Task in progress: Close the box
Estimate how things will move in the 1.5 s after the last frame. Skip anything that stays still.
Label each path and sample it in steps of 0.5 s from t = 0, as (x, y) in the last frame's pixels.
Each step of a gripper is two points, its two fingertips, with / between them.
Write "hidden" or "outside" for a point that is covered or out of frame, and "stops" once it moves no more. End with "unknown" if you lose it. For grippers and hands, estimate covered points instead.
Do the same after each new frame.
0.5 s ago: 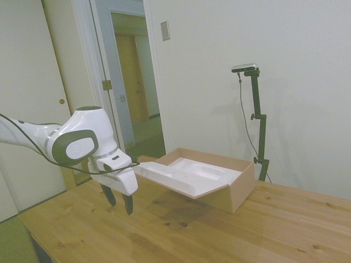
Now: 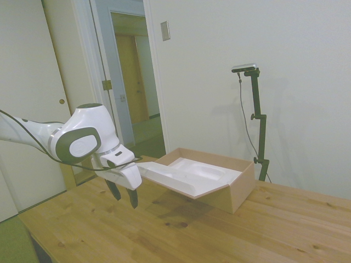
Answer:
brown cardboard box: (199, 179) (202, 179) (200, 170) (202, 166)
gripper: (134, 206)/(119, 199) (155, 177)/(139, 172) (174, 147)/(157, 145) (194, 129)/(178, 129)

